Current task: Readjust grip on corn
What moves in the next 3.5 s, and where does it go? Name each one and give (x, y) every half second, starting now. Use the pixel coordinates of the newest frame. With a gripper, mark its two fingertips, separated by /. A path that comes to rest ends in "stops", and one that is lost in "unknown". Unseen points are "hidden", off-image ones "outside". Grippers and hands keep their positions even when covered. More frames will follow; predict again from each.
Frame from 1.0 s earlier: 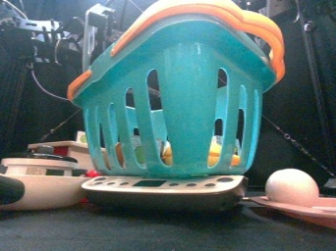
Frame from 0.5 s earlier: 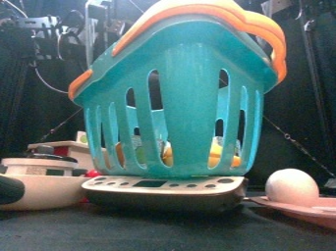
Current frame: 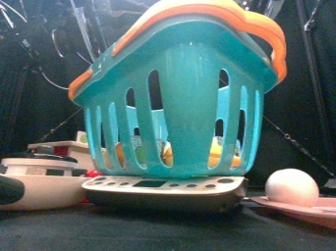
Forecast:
left gripper: (100, 74)/(120, 68) (119, 62)/(135, 56) (127, 55)/(145, 48) (135, 50)/(153, 43) (142, 46)/(160, 38) (148, 42)/(166, 35) stops
right gripper: (234, 47)/(255, 53) (230, 40)/(250, 46) (227, 36)/(246, 43) stops

